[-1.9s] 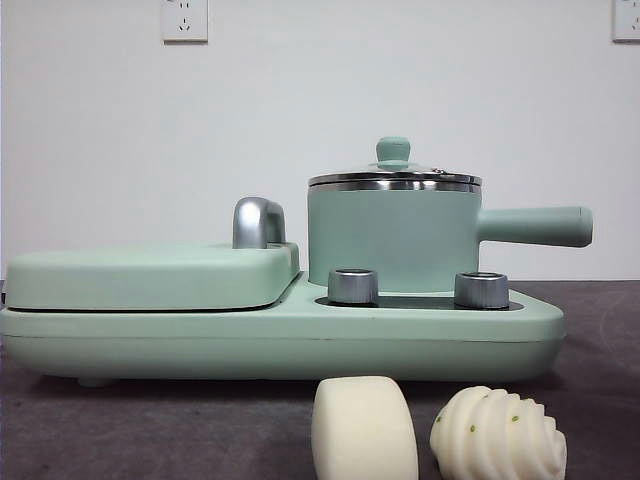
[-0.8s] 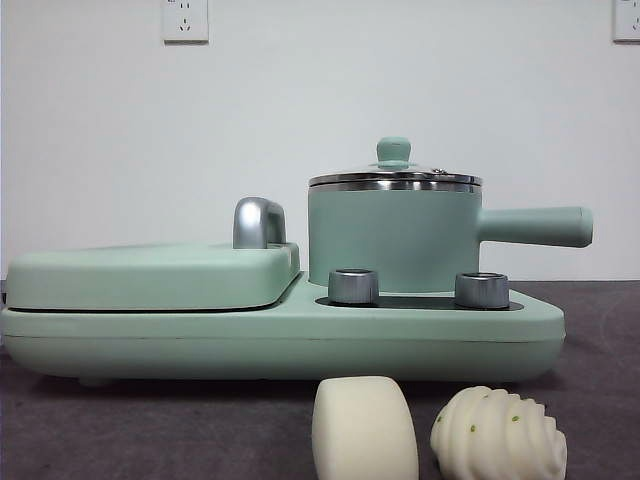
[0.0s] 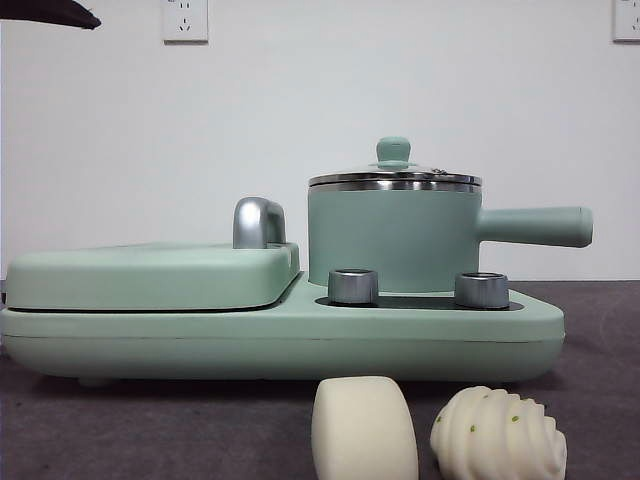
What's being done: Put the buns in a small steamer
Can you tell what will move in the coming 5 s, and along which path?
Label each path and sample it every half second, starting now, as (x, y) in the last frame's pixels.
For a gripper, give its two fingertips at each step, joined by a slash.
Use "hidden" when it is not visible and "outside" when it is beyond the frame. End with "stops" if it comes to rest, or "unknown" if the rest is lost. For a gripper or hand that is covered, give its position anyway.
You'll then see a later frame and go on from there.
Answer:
glass pot lid with green knob: (395, 169) (395, 169) (395, 169) (395, 169) (395, 169) (395, 169) (395, 169) (374, 99) (212, 91) (168, 95) (149, 97)
left gripper: (99, 24)/(108, 0) (143, 48)/(163, 0) (250, 64)/(300, 7) (340, 117)/(401, 79) (368, 145)/(431, 118) (377, 155)/(419, 144) (380, 159)/(412, 154) (359, 77)/(392, 73) (202, 73)/(229, 71) (159, 78)/(186, 77) (141, 80)/(168, 79)
right gripper: outside outside outside outside outside outside outside outside outside (269, 130)/(432, 229) (212, 303)/(397, 339)

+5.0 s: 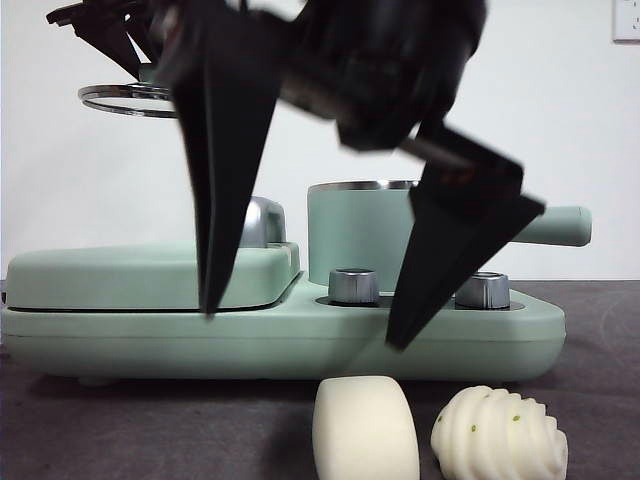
smooth white bun: (365, 434) (365, 434) (356, 433) (360, 426) (364, 220) (379, 99) hidden hidden hidden hidden hidden
right gripper: (208, 315)/(395, 347) (238, 358)/(411, 363) (281, 419)/(395, 407) (308, 421)/(393, 405) (328, 208)/(394, 200) (355, 100)/(402, 107) (349, 172)/(389, 175) (346, 198)/(383, 200) (342, 203)/(386, 206) (329, 179)/(389, 189) (327, 97)/(391, 122)

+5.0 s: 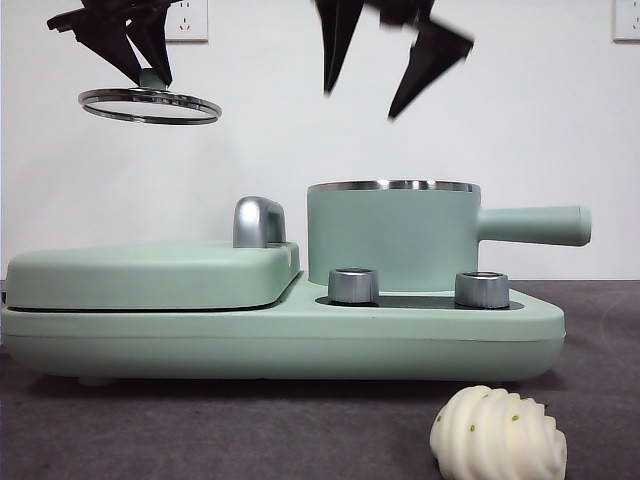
ridged bun with green flecks: (497, 439) (497, 439) (497, 439) (497, 439) (497, 439) (502, 439) (511, 356) (452, 149) (429, 135) (416, 183) hidden
right gripper: (327, 94)/(391, 119) (391, 2)/(475, 17) (457, 110)/(589, 138) (429, 310)/(575, 310) (425, 440)/(571, 410) (450, 478)/(563, 445) (472, 396)/(563, 360) (414, 173)/(492, 155) (398, 152)/(455, 154) (391, 192)/(441, 195) (387, 218)/(439, 220)

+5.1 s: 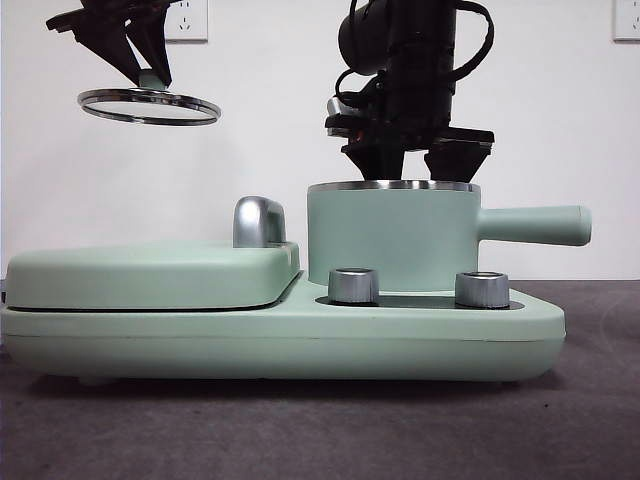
glass pot lid with green knob: (150, 102) (150, 102) (150, 102) (150, 102) (161, 103) (275, 88) (363, 101) (407, 144) (397, 161) (396, 168) (394, 170)
left gripper: (141, 85)/(169, 84) (141, 85)/(169, 84) (141, 85)/(169, 84) (141, 85)/(169, 84) (152, 86)/(180, 85) (260, 65)/(293, 64) (344, 77)/(380, 73) (390, 126)/(423, 120) (382, 145)/(415, 140) (381, 157)/(413, 151) (369, 144)/(429, 125)
right gripper: (387, 220)/(439, 222) (383, 222)/(450, 224) (372, 204)/(438, 208) (372, 113)/(436, 123) outside outside outside outside outside outside outside

